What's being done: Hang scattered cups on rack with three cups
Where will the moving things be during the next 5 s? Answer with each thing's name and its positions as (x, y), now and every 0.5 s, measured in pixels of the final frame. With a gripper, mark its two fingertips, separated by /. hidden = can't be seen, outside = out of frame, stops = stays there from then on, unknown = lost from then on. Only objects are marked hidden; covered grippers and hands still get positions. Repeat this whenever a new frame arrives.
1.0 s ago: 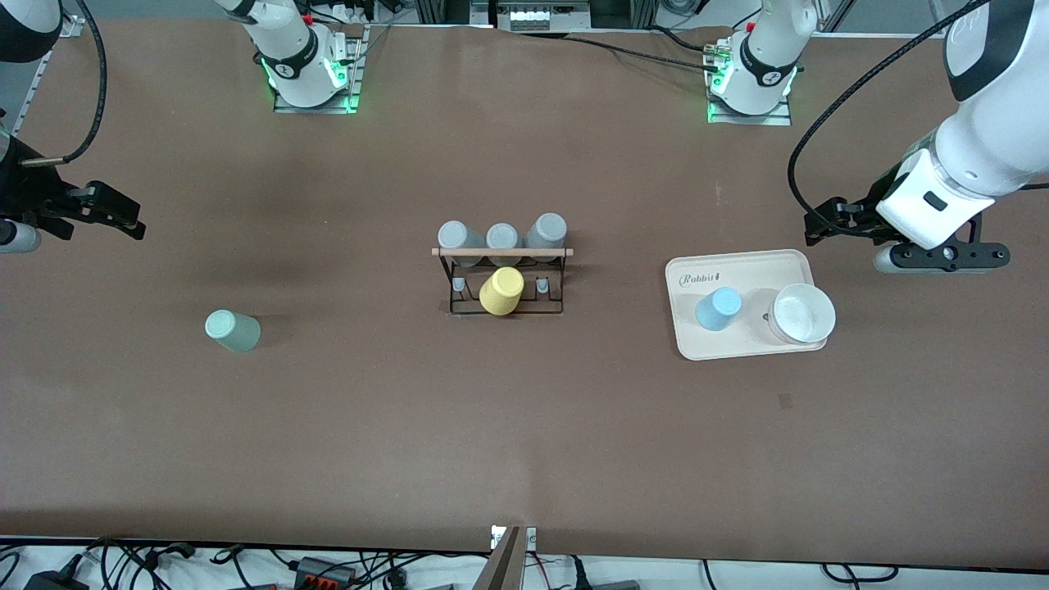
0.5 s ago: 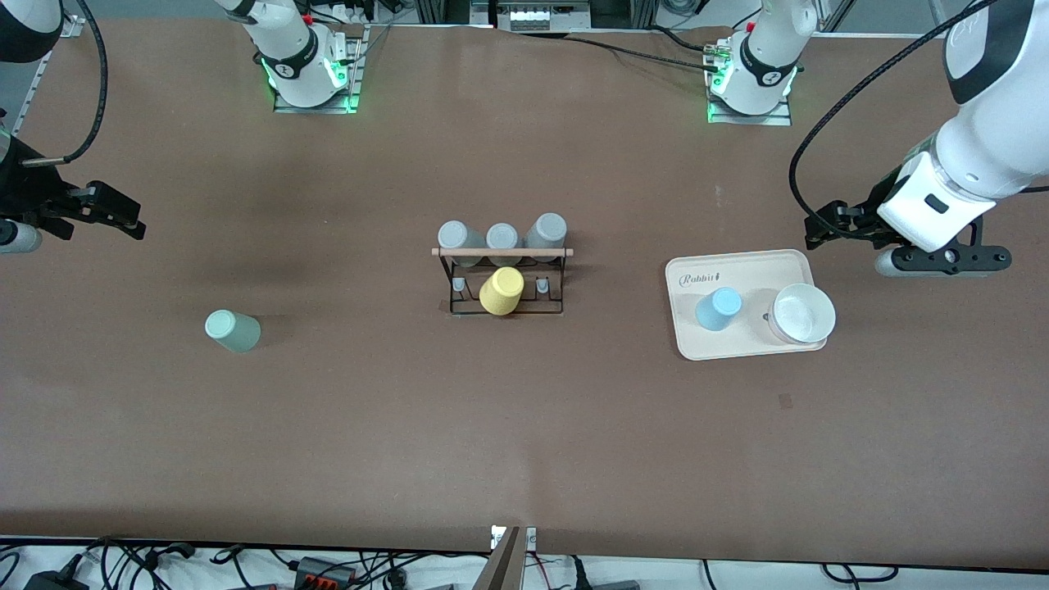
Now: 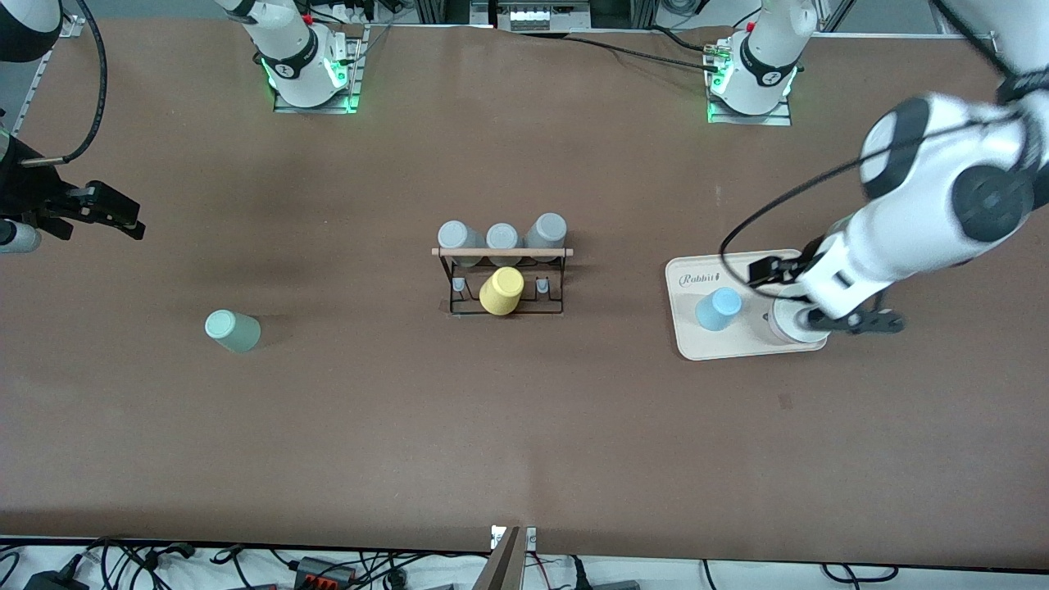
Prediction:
light blue cup: (718, 308) (718, 308) (718, 308) (718, 308) (717, 305) (708, 302) hidden (569, 300) hidden hidden (541, 297)
robot's left gripper: (751, 283)/(805, 285) (709, 311)/(754, 314) (704, 310)/(748, 313) (700, 307)/(743, 310) (707, 306)/(739, 309) (686, 295)/(717, 300) (624, 286)/(658, 298) (563, 289)/(599, 295) (538, 281)/(572, 287) (532, 282)/(565, 288) (560, 307)/(611, 314)
robot's right gripper: (72, 234)/(139, 234) (71, 233)/(137, 235) (68, 232)/(135, 235) (70, 232)/(137, 234) (70, 232)/(137, 234) (64, 231)/(132, 234) (65, 232)/(133, 234) (116, 270)/(175, 272) (164, 316)/(215, 316) (193, 322)/(239, 320) (198, 322)/(240, 319)

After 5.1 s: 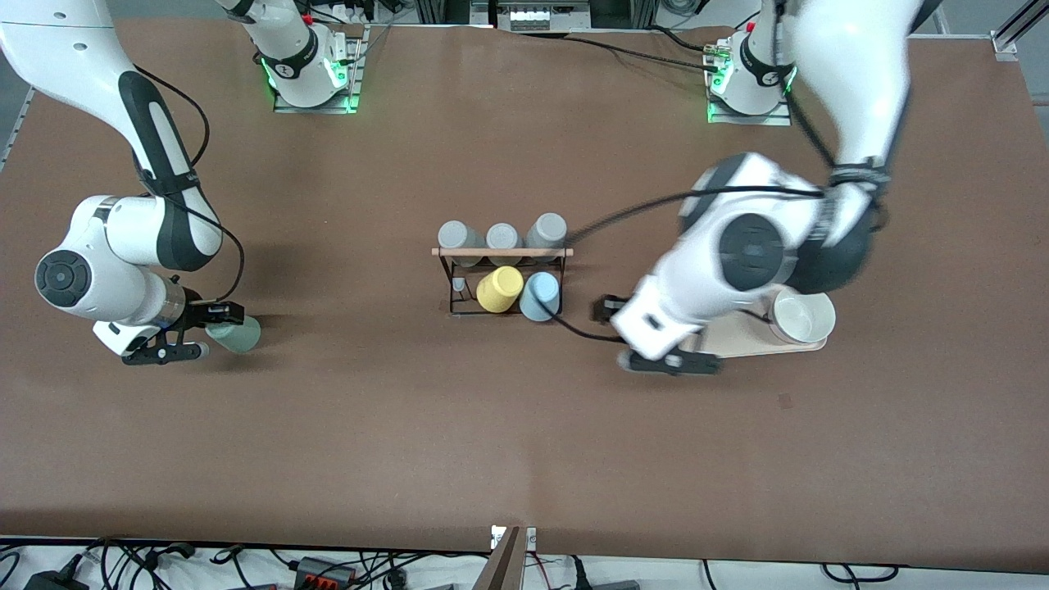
pale green cup: (233, 329) (239, 334) (290, 324) (375, 304) (431, 294) (450, 296) (462, 297) stops
robot's left gripper: (606, 319)/(660, 322) (733, 329)/(789, 321) (725, 298)/(778, 292) (771, 268)/(832, 265) (778, 263)/(841, 270) (777, 247)/(838, 253) (781, 248)/(842, 250) (800, 248)/(863, 249) stops
robot's right gripper: (201, 323)/(238, 320) (208, 328)/(238, 324) (257, 314)/(291, 314) (354, 286)/(388, 291) (417, 270)/(451, 279) (430, 273)/(462, 282) (444, 280)/(475, 288) (430, 288)/(475, 299) (299, 303)/(357, 307) (131, 285)/(194, 289) (99, 238)/(164, 243)

